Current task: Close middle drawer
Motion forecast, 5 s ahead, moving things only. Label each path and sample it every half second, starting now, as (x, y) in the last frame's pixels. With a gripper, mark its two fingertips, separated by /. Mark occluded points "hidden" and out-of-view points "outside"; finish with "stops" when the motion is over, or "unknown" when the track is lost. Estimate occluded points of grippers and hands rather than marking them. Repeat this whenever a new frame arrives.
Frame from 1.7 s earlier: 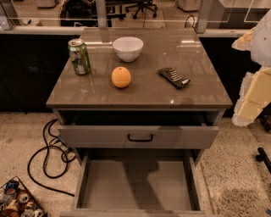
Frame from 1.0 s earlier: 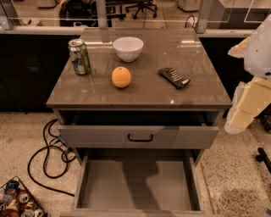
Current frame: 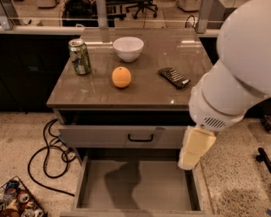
robot gripper: (193, 91)/(185, 167) (185, 107)/(174, 180) (181, 122)/(167, 193) (178, 130)/(162, 202) (176, 133)/(162, 203) (175, 155)/(165, 214) (175, 172)/(166, 215) (175, 181)/(166, 215) (173, 184)/(164, 215) (170, 186)/(162, 215) (168, 187)/(160, 215)

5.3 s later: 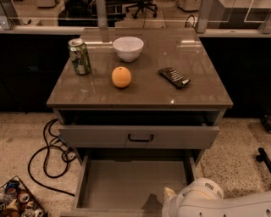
robot gripper: (166, 189)/(159, 215) (163, 191)/(156, 215) (159, 195)/(153, 215) (157, 197)/(151, 215) (158, 198)/(150, 215) (159, 198)/(150, 215) (159, 198)/(150, 215) (160, 195)/(150, 215) (161, 188)/(149, 215) stops

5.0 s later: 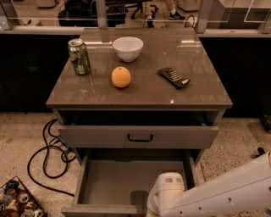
gray drawer with black handle: (138, 182) (138, 182) (138, 181) (138, 179) (138, 177) (138, 176) (138, 175) (138, 171) (138, 169) (138, 168) (138, 166)
robot gripper: (161, 186)/(149, 215) (161, 186)/(149, 215) (161, 183)/(148, 215) (161, 182)/(148, 215) (160, 179)/(147, 215) (160, 179)/(147, 215) (160, 178)/(146, 215) (160, 174)/(146, 211) (159, 172)/(145, 208) (159, 171)/(145, 206) (158, 169)/(145, 203)

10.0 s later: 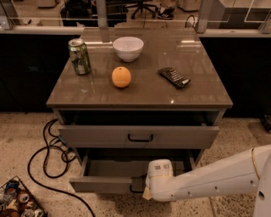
gray drawer with black handle: (138, 162) (138, 160) (138, 160) (138, 160) (138, 160) (138, 160) (138, 160) (138, 160) (138, 160) (138, 159) (138, 154)
robot gripper: (159, 164)/(146, 198) (162, 159)/(145, 200) (166, 158)/(148, 201) (172, 161)/(156, 200) (177, 169)/(165, 197) (179, 174)/(168, 196) (177, 178)/(168, 197) (169, 185)/(163, 202) (163, 185)/(159, 201) (160, 181)/(158, 197) (162, 174)/(159, 191)

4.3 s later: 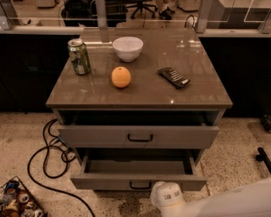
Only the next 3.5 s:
gray drawer with black handle: (138, 160) (138, 156) (138, 151) (138, 147) stops
robot gripper: (160, 183)/(157, 199) (161, 176)/(159, 193) (163, 170)/(160, 187) (163, 164)/(161, 182) (163, 162)/(161, 181) (163, 160)/(161, 180) stops

